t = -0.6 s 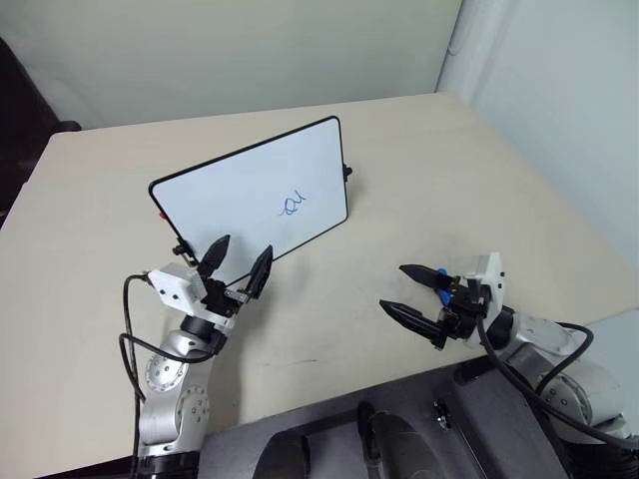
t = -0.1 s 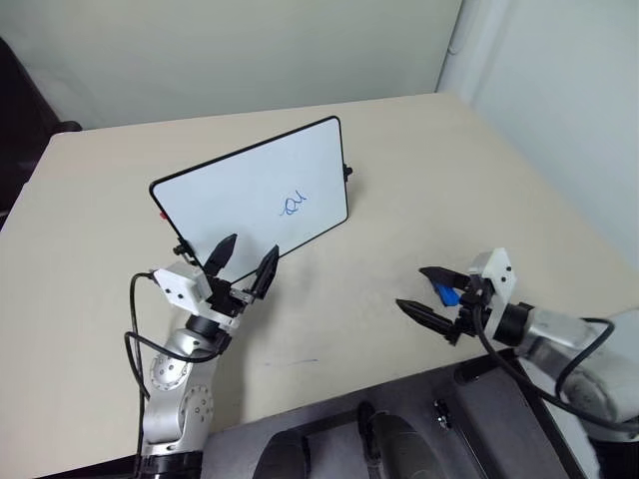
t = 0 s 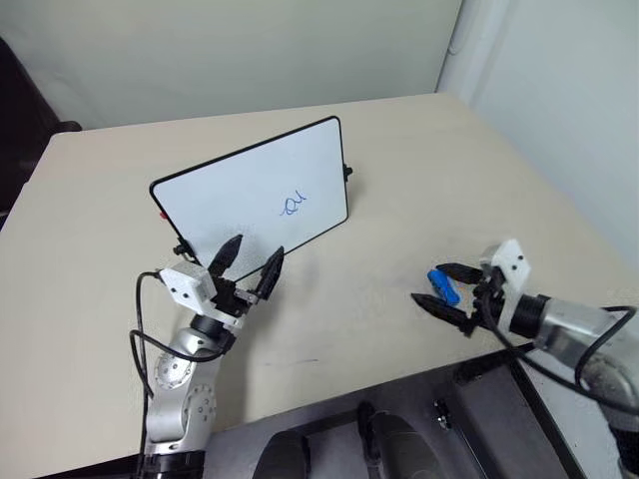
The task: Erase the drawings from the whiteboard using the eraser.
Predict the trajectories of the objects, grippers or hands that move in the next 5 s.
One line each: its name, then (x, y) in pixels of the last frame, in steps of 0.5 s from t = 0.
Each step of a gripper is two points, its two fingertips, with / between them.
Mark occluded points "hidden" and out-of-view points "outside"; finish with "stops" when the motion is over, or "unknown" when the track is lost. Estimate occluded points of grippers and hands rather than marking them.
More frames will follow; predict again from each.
blue eraser: (443, 287) (445, 287) (447, 287) (442, 285) (412, 263) (361, 223) (319, 208) (297, 209) (275, 219) (266, 219) (263, 213)
left gripper: (242, 235)/(283, 246) (242, 238)/(283, 250) (242, 242)/(284, 253) (241, 245)/(284, 255) (239, 244)/(282, 254) (233, 243)/(276, 253) stops
right gripper: (411, 294)/(435, 266) (423, 296)/(443, 274) (434, 297)/(450, 282) (434, 292)/(448, 284) (405, 270)/(419, 264) (356, 234)/(369, 228) (317, 220)/(328, 214) (296, 221)/(308, 214) (275, 230)/(286, 222) (267, 230)/(278, 222) (263, 224)/(274, 216)

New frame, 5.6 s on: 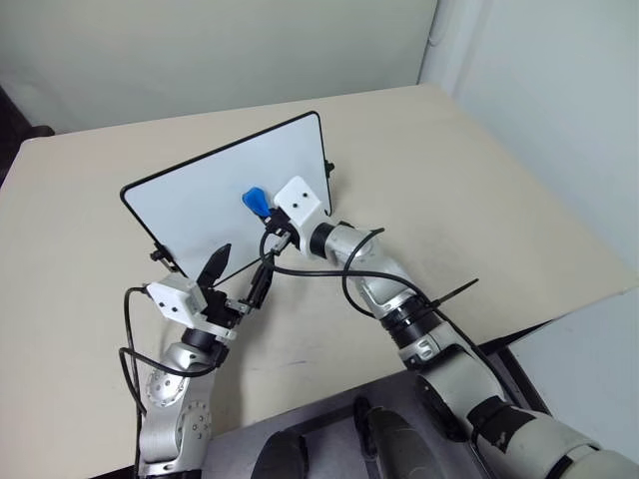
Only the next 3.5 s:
blue eraser: (259, 205) (283, 198) (275, 204) (282, 201) (339, 202) (384, 248) (391, 277) (392, 278)
left gripper: (231, 243)/(273, 252) (233, 242)/(275, 251) (233, 241)/(275, 251) (235, 240)/(277, 250) (240, 242)/(282, 253) (246, 247)/(288, 258) stops
right gripper: (260, 217)/(271, 209) (280, 208)/(291, 200) (274, 214)/(285, 206) (281, 211)/(292, 203) (335, 211)/(347, 203) (379, 257)/(392, 247) (380, 253)/(400, 241) (374, 208)/(403, 195)

